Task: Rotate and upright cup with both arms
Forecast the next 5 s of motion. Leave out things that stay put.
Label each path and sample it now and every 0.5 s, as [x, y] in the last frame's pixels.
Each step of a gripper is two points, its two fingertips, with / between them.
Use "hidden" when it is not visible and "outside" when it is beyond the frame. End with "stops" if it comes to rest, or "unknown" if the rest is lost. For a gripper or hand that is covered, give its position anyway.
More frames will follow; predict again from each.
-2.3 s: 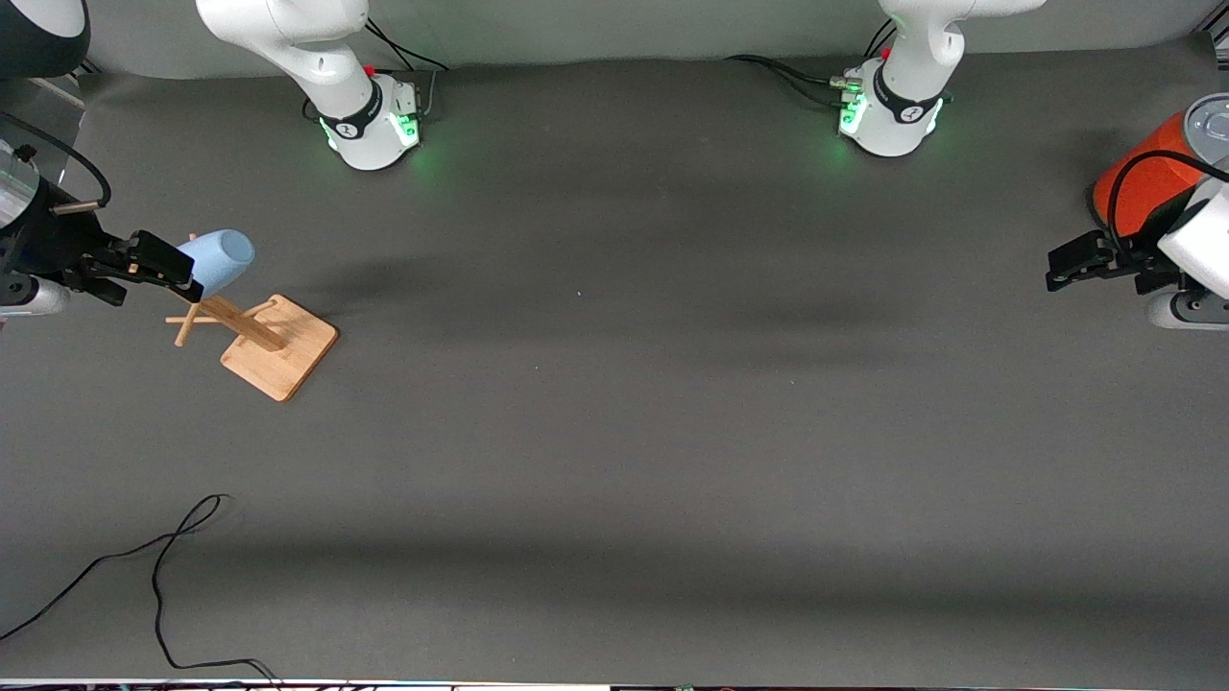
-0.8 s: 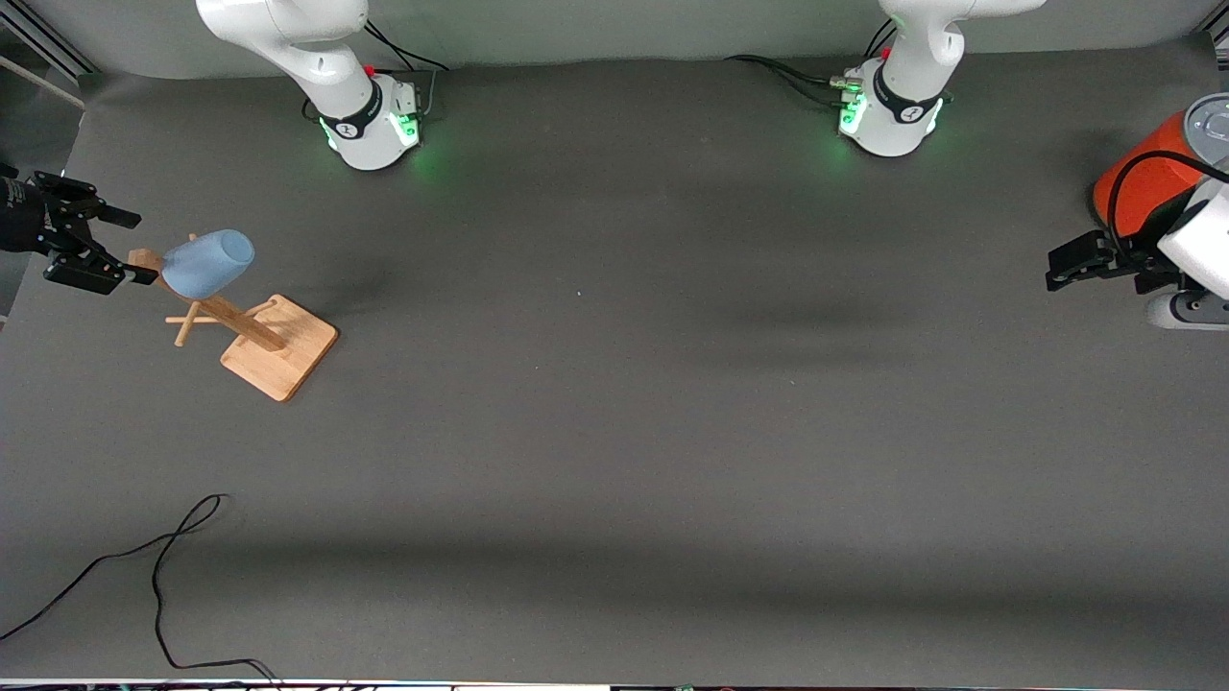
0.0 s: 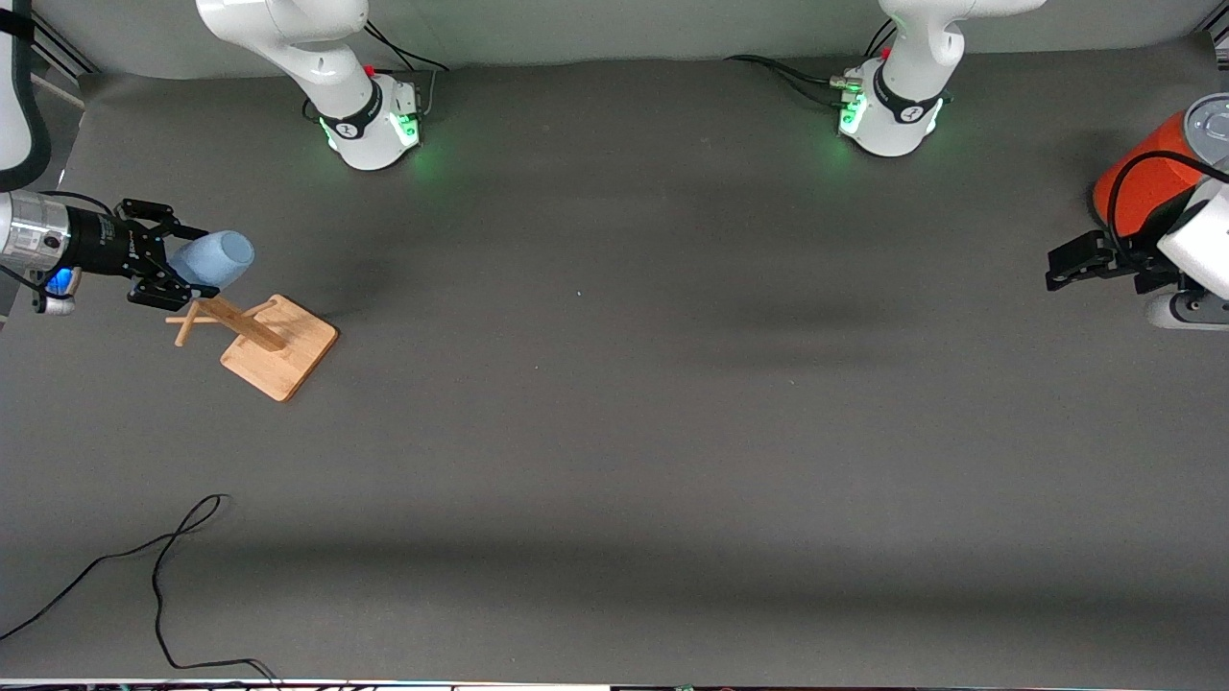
light blue cup: [209, 263] [210, 258] [211, 253] [250, 245] [376, 244] [542, 252] [614, 271] [613, 276] [616, 284] [625, 299] [633, 313]
robot's right gripper: [206, 238]/[216, 290] [214, 245]/[222, 289] [218, 240]/[224, 284] [242, 231]/[246, 279] [389, 230]/[393, 280] [538, 240]/[548, 284] [601, 253]/[611, 292] [608, 250]/[614, 288] [617, 255]/[625, 300] [570, 252]/[585, 306] [374, 312]/[406, 362]

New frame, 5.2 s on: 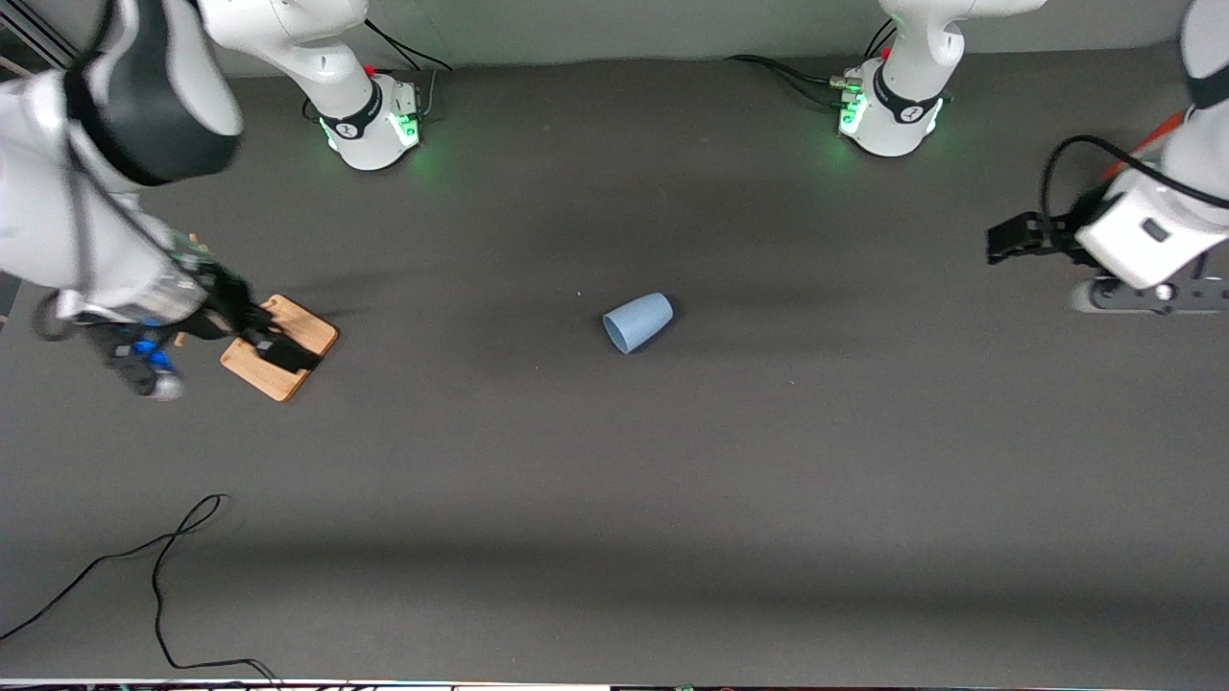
light blue cup: [638, 321] [644, 330] [650, 339] [653, 346] [654, 342] [652, 344] [650, 347] hidden hidden hidden [654, 340]
robot's left gripper: [994, 257]/[1073, 257] [867, 245]/[943, 239] [724, 275]/[791, 255] [642, 307]/[698, 278] [632, 321]/[679, 296] [641, 362]/[687, 334] [634, 365]/[679, 340] [643, 350]/[685, 326] [653, 343]/[693, 318] [663, 335]/[686, 321] [675, 323]/[679, 321]
robot's right gripper: [274, 321]/[316, 361] [151, 309]/[214, 321] [119, 303]/[185, 306] [127, 302]/[192, 305] [126, 300]/[191, 303] [126, 300]/[191, 303] [125, 299]/[191, 303] [121, 298]/[187, 301] [110, 296]/[174, 301] stops

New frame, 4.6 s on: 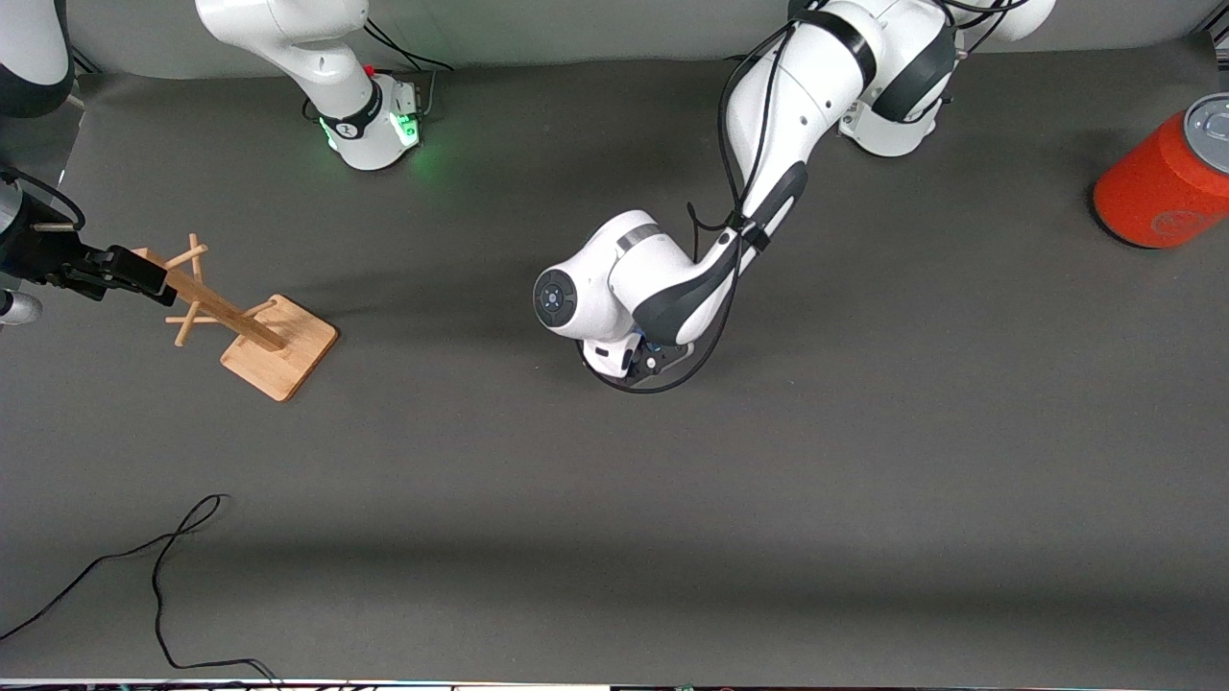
light blue cup: hidden [659, 340] [673, 333] [678, 318] stops
robot's left gripper: [670, 329]/[684, 321] [673, 323]/[677, 321] [692, 323]/[698, 321] [695, 320]/[700, 319] [692, 312]/[697, 311] [693, 320]/[698, 320] [678, 323]/[718, 316] [724, 282]/[785, 272] [886, 239]/[958, 236] [1004, 234]/[1081, 233] [1045, 242]/[1125, 242]
robot's right gripper: [106, 294]/[170, 299] [108, 294]/[172, 299] [121, 295]/[186, 298] [125, 295]/[190, 297] [141, 296]/[208, 295] [140, 299]/[206, 298] [140, 299]/[206, 299] [123, 300]/[192, 301] stops

